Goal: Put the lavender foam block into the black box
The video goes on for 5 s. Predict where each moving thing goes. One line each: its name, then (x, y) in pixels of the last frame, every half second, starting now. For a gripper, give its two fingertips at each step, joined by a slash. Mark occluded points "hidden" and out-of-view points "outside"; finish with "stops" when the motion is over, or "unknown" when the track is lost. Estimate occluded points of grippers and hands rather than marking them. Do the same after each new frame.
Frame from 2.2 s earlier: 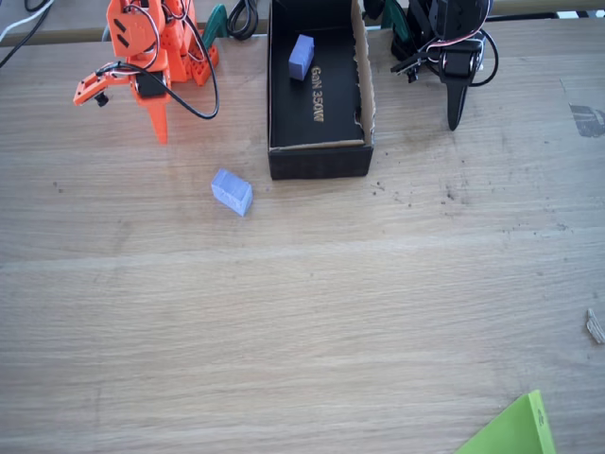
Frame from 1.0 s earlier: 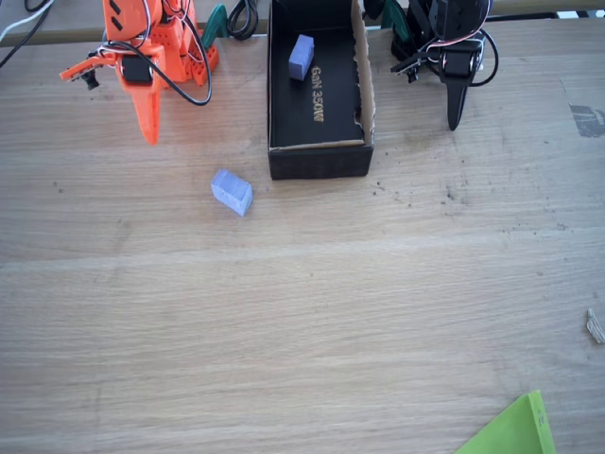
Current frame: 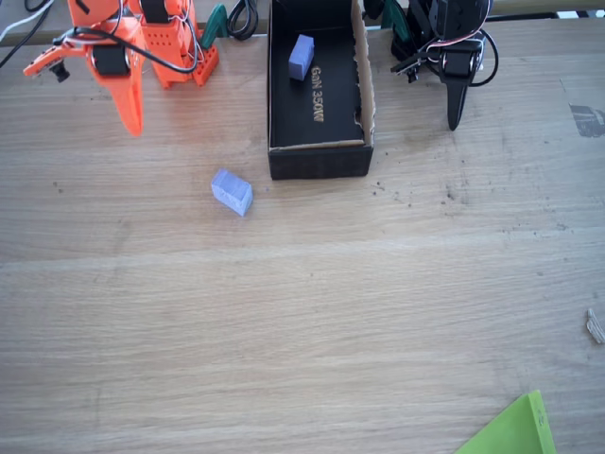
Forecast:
left gripper: (135, 135)/(139, 131) (145, 141)/(148, 137) (155, 146)/(158, 142) (197, 133)/(201, 129) (228, 118)/(234, 115) (223, 121)/(228, 118) (219, 127)/(225, 123) (217, 135)/(221, 129) (217, 140)/(232, 124) (214, 144)/(242, 120) (207, 150)/(244, 123)

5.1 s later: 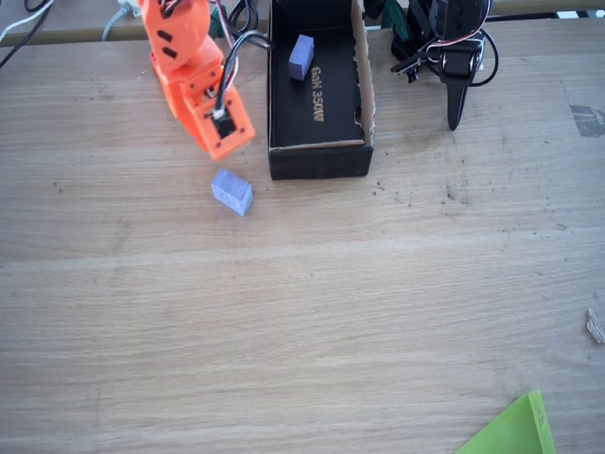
lavender foam block: (232, 192) (232, 192) (232, 192) (232, 192) (232, 192) (232, 192) (232, 192) (232, 192) (232, 192) (230, 194) (223, 207)
left gripper: (206, 151)/(245, 123) (190, 156)/(239, 136) (189, 168)/(243, 150) (194, 173)/(250, 156) (206, 175)/(253, 148) (210, 185)/(252, 146) (208, 198)/(252, 152) (210, 206)/(253, 162) (212, 215)/(254, 171) (214, 222)/(244, 187) (214, 222)/(233, 203)

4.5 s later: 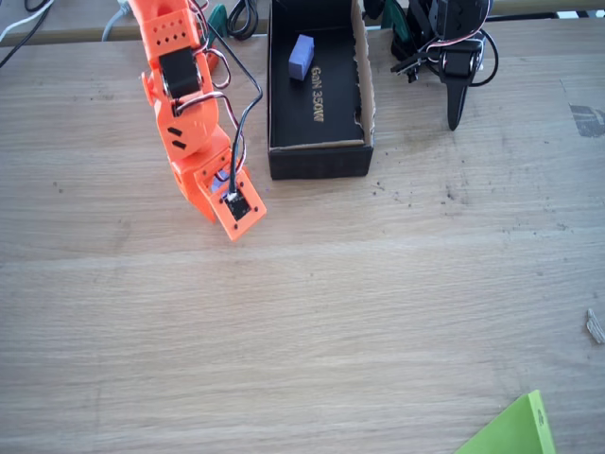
lavender foam block: (230, 194) (223, 207) (209, 178) (200, 104) (316, 43) (347, 42) (321, 97) (305, 130) stops
left gripper: (214, 222)/(244, 187) (214, 222)/(233, 203) (197, 185)/(221, 176) (191, 110)/(216, 106) (308, 59)/(328, 31) (338, 55)/(359, 34) (271, 76)/(288, 66) (196, 113)/(206, 109) (146, 145)/(149, 140) (156, 140)/(157, 136) (164, 144)/(165, 140)

